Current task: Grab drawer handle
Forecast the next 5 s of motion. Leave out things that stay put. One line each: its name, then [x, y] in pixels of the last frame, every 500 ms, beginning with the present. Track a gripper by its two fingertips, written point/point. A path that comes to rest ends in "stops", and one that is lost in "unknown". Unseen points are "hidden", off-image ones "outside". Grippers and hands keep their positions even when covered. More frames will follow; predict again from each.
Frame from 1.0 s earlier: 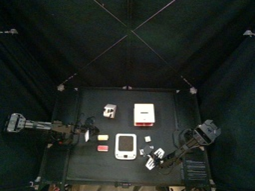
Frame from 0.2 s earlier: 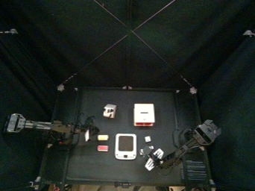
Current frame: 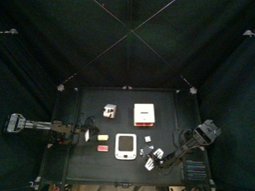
robot's left gripper: [102, 130]/[102, 134] [102, 130]/[102, 134] [102, 131]/[102, 134] [104, 132]/[103, 136] [111, 125]/[111, 129] [123, 112]/[123, 117] [136, 108]/[136, 112] stops
robot's right gripper: [145, 160]/[150, 153] [143, 158]/[149, 152] [141, 153]/[147, 148] [140, 142]/[147, 138] [144, 134]/[148, 130] [145, 127]/[150, 123] [146, 129]/[152, 127] [141, 128]/[147, 126] [142, 126]/[149, 125] [140, 124]/[147, 124] [142, 124]/[146, 124]

